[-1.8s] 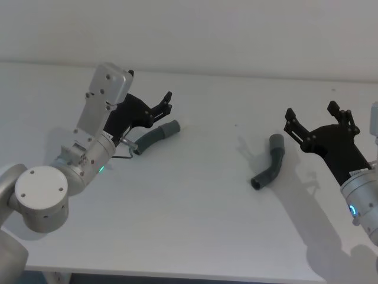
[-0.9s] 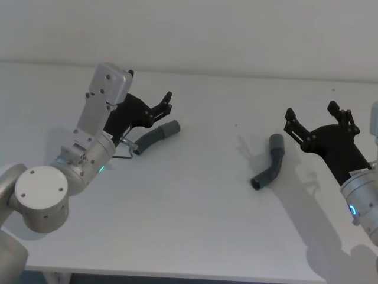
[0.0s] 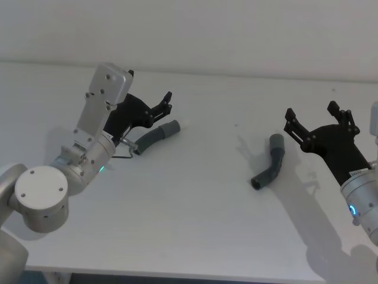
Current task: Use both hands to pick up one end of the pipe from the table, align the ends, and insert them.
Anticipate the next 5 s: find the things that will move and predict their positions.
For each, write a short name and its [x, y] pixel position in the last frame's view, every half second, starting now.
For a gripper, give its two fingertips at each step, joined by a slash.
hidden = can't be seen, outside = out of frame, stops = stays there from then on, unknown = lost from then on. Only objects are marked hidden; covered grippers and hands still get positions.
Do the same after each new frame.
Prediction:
robot's left gripper: [133, 73]/[169, 95] [133, 73]/[169, 95] [133, 73]/[169, 95] [133, 73]/[169, 95] [135, 76]/[171, 99] [144, 94]/[173, 122] [140, 104]/[164, 134] [140, 110]/[162, 138] [147, 110]/[169, 137] [154, 111]/[175, 137] [160, 114]/[181, 139]

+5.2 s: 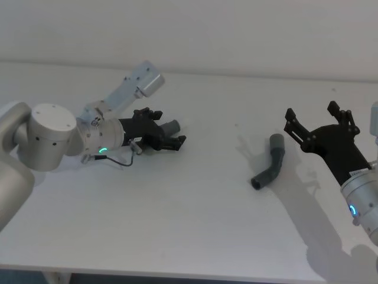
robot's left gripper: [162, 115]/[183, 139] [168, 119]/[183, 136] [172, 123]/[180, 132] stops
robot's right gripper: [289, 110]/[330, 102] [289, 110]/[330, 102] [289, 110]/[330, 102] [287, 112]/[329, 103] [270, 129]/[308, 115] [253, 147]/[287, 132] [254, 146]/[289, 133] [258, 149]/[293, 137] [251, 155]/[285, 142] [251, 158]/[285, 145] [257, 157]/[282, 147]

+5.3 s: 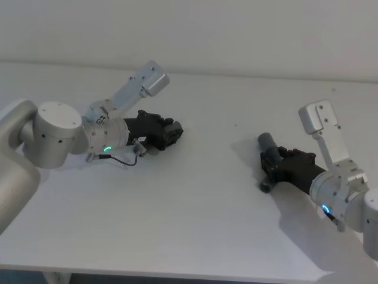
gray hose with white connector: [161, 134] [161, 134] [165, 127] [171, 121] [176, 114] [181, 110] [185, 116] [188, 120] [192, 123] [196, 125] [198, 125]
gray bent hose: [271, 163] [270, 162] [272, 160] [278, 157] [285, 154] [290, 153] [291, 161] [290, 163] [286, 161] [283, 159] [282, 157]
robot's left gripper: [172, 123]/[180, 132] [172, 123]/[180, 132] [176, 116]/[184, 125] [185, 99]/[192, 110] [194, 95]/[200, 106] [201, 100]/[204, 113] [207, 107]/[207, 122] [212, 116]/[211, 130] [217, 120]/[216, 134] [219, 119]/[218, 134] [221, 119]/[219, 133]
robot's right gripper: [262, 156]/[278, 149] [268, 155]/[275, 152] [268, 152]/[276, 148] [269, 136]/[276, 132] [273, 137]/[279, 131] [280, 150]/[285, 141] [284, 160]/[288, 151] [279, 160]/[282, 151] [274, 159]/[278, 150] [272, 155]/[276, 146] [271, 153]/[275, 144]

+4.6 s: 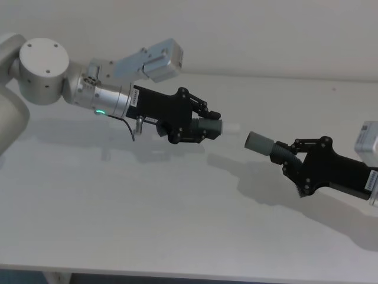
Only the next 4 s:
gray hose with white connector: [197, 125] [198, 125] [200, 126] [205, 127] [207, 129] [209, 131] [210, 134] stops
robot's left gripper: [220, 119]/[218, 134] [221, 119]/[220, 134] [224, 121]/[222, 135] [229, 122]/[227, 136] [233, 123]/[231, 137] [235, 124]/[233, 138] [235, 129]/[232, 144] stops

